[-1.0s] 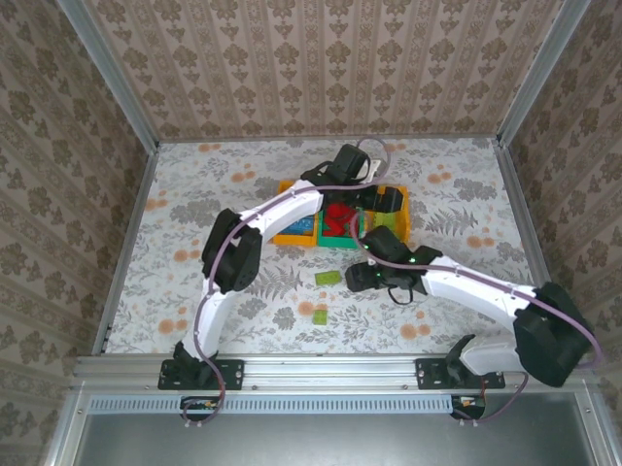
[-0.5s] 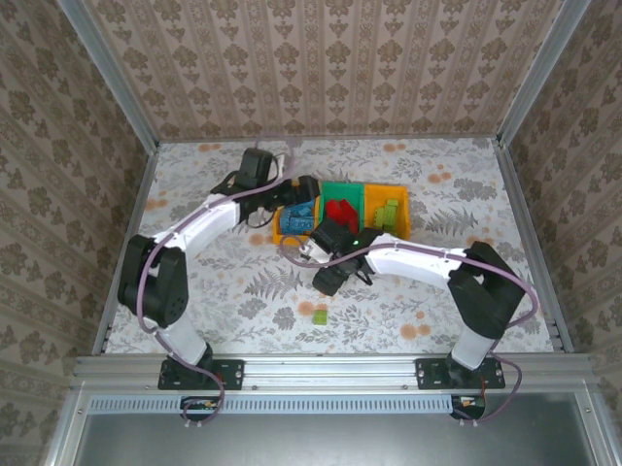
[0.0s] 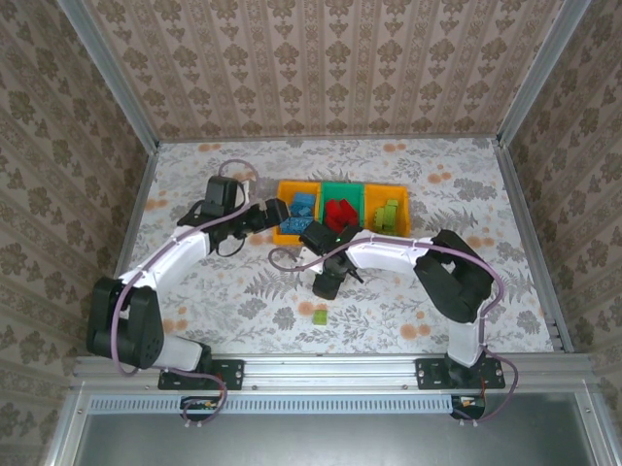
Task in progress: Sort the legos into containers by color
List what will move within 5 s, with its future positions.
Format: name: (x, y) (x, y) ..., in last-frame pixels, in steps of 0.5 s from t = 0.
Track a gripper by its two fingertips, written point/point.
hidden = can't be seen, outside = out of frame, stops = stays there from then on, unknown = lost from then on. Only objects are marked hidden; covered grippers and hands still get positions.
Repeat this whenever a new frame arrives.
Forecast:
robot's left gripper: (259, 224)/(285, 213) (252, 237)/(278, 226) (250, 242)/(276, 231) (253, 249)/(280, 238) (280, 280)/(311, 282) (295, 306)/(328, 312) (302, 315)/(331, 321) (308, 316)/(320, 319) (340, 270)/(350, 273) (377, 210)/(386, 212) (383, 192)/(392, 193)
robot's right gripper: (324, 290)/(333, 268) (326, 284)/(330, 272) (335, 276)/(339, 268) (362, 234)/(370, 228) (386, 220)/(397, 218) (380, 214)/(400, 212) (386, 211)/(413, 211) (407, 213)/(437, 217) (420, 239)/(451, 246) (421, 250)/(451, 259) (419, 257)/(448, 267)

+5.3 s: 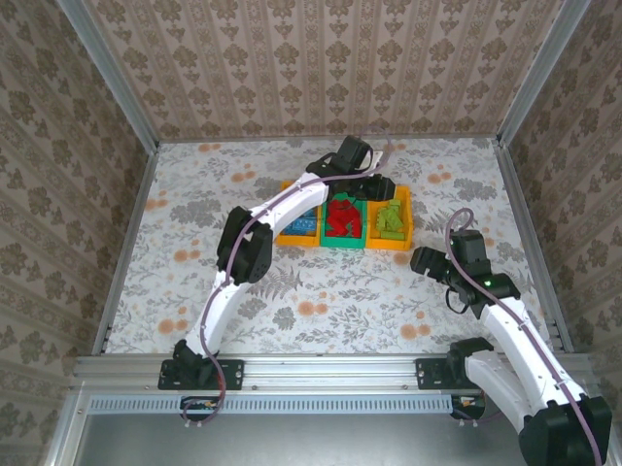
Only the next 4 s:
robot's left gripper: (384, 194)/(393, 195) (383, 195)/(394, 195) (377, 195)/(402, 195) (354, 204)/(382, 211) (307, 200)/(338, 216) (200, 216)/(238, 220) (175, 229)/(211, 225) (186, 227)/(220, 227) (187, 219)/(220, 219)
robot's right gripper: (419, 257)/(448, 267) (418, 257)/(448, 268) (418, 258)/(448, 268) (423, 242)/(458, 250) (430, 221)/(466, 226) (435, 216)/(469, 223) (421, 212)/(454, 214) stops

